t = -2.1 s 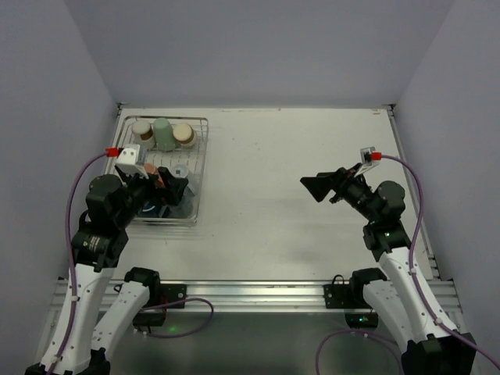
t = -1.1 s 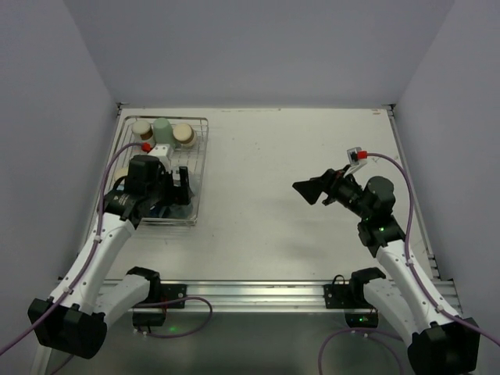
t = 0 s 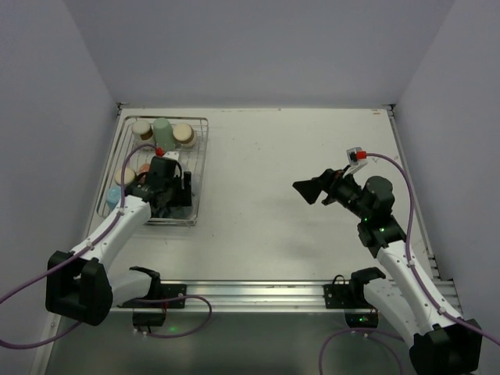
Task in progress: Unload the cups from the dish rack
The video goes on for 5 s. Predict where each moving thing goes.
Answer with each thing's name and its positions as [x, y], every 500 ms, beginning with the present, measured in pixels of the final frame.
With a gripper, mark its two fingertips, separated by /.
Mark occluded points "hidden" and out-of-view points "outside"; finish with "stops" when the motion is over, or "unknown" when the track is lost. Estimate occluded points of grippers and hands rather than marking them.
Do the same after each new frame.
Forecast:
grey-green mug: [180, 206] [170, 194] [195, 171] [221, 178] [233, 179] [259, 161] [281, 143] [276, 151] stops
robot's left gripper: [168, 200]/[189, 199] [164, 186]/[187, 185] [179, 173]/[199, 173] [214, 177]/[223, 180] [222, 181]/[230, 187] [194, 173]/[216, 180] [176, 179]/[202, 183] [169, 182]/[196, 183] [167, 179]/[194, 175] [166, 173]/[192, 167] [171, 171]/[187, 166]
robot's right gripper: [294, 183]/[310, 179] [289, 185]/[305, 181] [265, 189]/[271, 186] [238, 185]/[240, 184] [233, 178]/[233, 178] [274, 160]/[275, 160] [270, 140]/[271, 140] [263, 152]/[269, 150] [259, 147]/[281, 139] [258, 131]/[283, 122] [257, 139]/[281, 129]

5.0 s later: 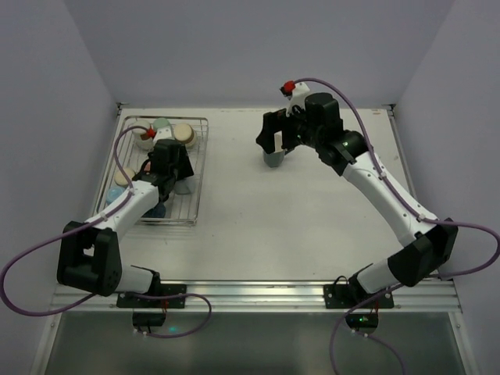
pale blue-grey footed cup: [184, 180] [181, 166] [202, 170] [225, 176] [238, 174] [320, 123] [320, 146] [319, 153] stops
robot's left gripper: [171, 171]/[187, 166] [165, 158]/[183, 153] [187, 155]/[201, 155] [208, 165]/[214, 167] [194, 151]/[211, 156] [166, 178]/[193, 179] [161, 182]/[188, 183] [145, 191]/[174, 186] [134, 203]/[161, 191] [134, 211]/[158, 197] [138, 206]/[159, 194]
robot's right gripper: [257, 139]/[281, 129] [241, 160]/[255, 156] [234, 168]/[241, 171] [231, 168]/[231, 169] [235, 169]/[235, 169] [312, 116]/[314, 116] [313, 152]/[315, 152] [302, 153]/[315, 152] [301, 142]/[324, 143] [296, 142]/[319, 143] [297, 136]/[321, 136]

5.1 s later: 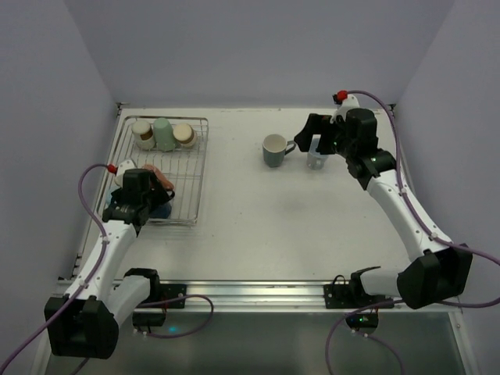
dark blue mug: [159, 206] [167, 193] [199, 175] [226, 169] [238, 167] [241, 167] stops
robot's left gripper: [140, 207]/[162, 194] [143, 195]/[165, 184] [182, 170]/[195, 163] [213, 170]/[219, 167] [200, 160]/[216, 158] [153, 178]/[181, 174] [144, 187]/[174, 181] [149, 183]/[176, 173] [139, 180]/[163, 167] [140, 182]/[163, 168] [145, 178]/[162, 168]
robot's right gripper: [296, 137]/[320, 137] [266, 153]/[281, 147] [235, 180]/[244, 175] [224, 183]/[229, 179] [232, 178]/[233, 178] [230, 169]/[232, 168] [229, 176]/[231, 175] [219, 178]/[241, 166] [211, 170]/[232, 156] [207, 177]/[226, 162] [207, 180]/[226, 165]

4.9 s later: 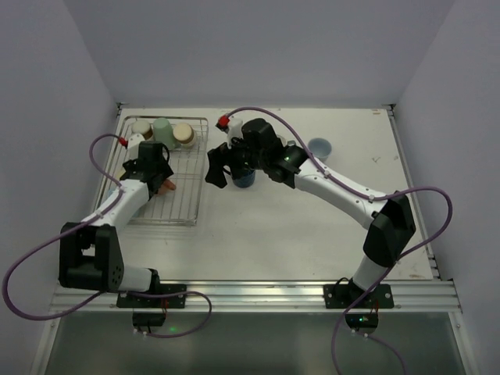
salmon pink mug: [158, 180] [162, 170] [197, 172] [211, 175] [221, 178] [266, 168] [281, 180] [276, 179] stops
sky blue mug: [120, 199] [120, 199] hidden hidden hidden hidden hidden hidden hidden hidden [131, 203]
robot's left gripper: [145, 180]/[162, 170] [147, 170]/[164, 160] [186, 171]/[196, 166] [205, 171]/[209, 169] [206, 168]/[210, 167] [169, 165]/[193, 164] [150, 186]/[177, 181] [142, 192]/[169, 182] [120, 198]/[145, 181] [103, 203]/[123, 181] [108, 204]/[123, 187]
robot's right gripper: [206, 179]/[225, 164] [209, 175]/[227, 167] [212, 177]/[224, 178] [209, 171]/[211, 171] [221, 176]/[221, 176] [260, 165]/[261, 165] [274, 182]/[276, 181] [264, 182]/[268, 181] [252, 179]/[274, 171] [250, 178]/[272, 170] [250, 175]/[272, 167]

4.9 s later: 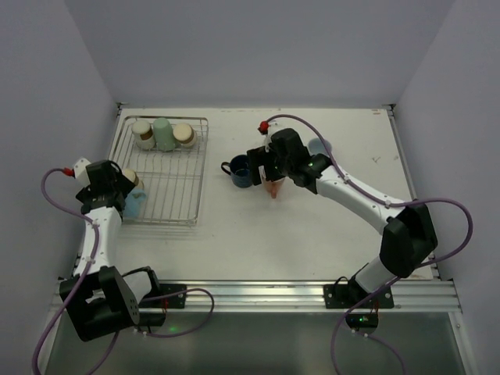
sky blue mug: [130, 203] [136, 202] [153, 195] [191, 178] [216, 190] [225, 201] [233, 196] [235, 195] [232, 207] [215, 223] [214, 222]
robot's left gripper: [108, 204]/[124, 186] [115, 203]/[130, 188] [130, 193]/[145, 180] [170, 167]/[181, 163] [206, 165]/[211, 171] [226, 173]/[231, 177] [229, 171]/[236, 172] [230, 167]/[237, 168] [236, 166]/[237, 166] [230, 175]/[230, 175] [210, 167]/[215, 168]
robot's right gripper: [250, 175]/[272, 167] [249, 173]/[273, 164] [242, 169]/[260, 162] [235, 175]/[247, 172] [231, 177]/[237, 181] [233, 192]/[236, 194] [243, 199]/[251, 199] [253, 208]/[258, 214] [240, 213]/[241, 223] [238, 206]/[239, 210] [213, 237]/[224, 238]

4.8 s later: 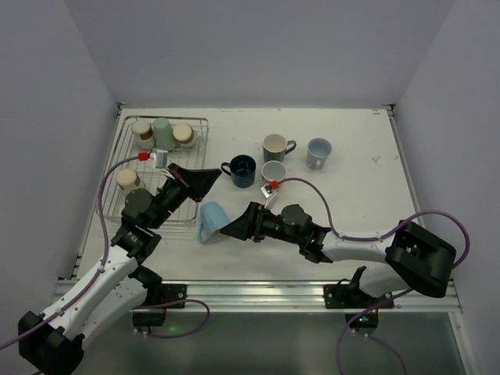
sky blue mug: [214, 222] [213, 222] [213, 221] [224, 223] [240, 210] [282, 186] [322, 184] [317, 182] [311, 178] stops
robot's left gripper: [220, 170]/[220, 170] [193, 171]/[207, 175] [194, 176]/[214, 178] [204, 179]/[220, 178] [203, 176]/[222, 177] [214, 184]/[231, 189] [198, 181]/[221, 186] [186, 183]/[213, 185] [181, 170]/[209, 169] [162, 148]/[185, 138] [152, 122]/[171, 113]
robot's right gripper: [222, 230]/[231, 231] [206, 233]/[219, 237] [205, 219]/[216, 225] [217, 219]/[217, 219] [237, 209]/[238, 208] [268, 183]/[269, 183] [315, 178]/[316, 178] [307, 178]/[308, 178] [293, 171]/[312, 170] [293, 172]/[313, 170] [293, 170]/[300, 169]

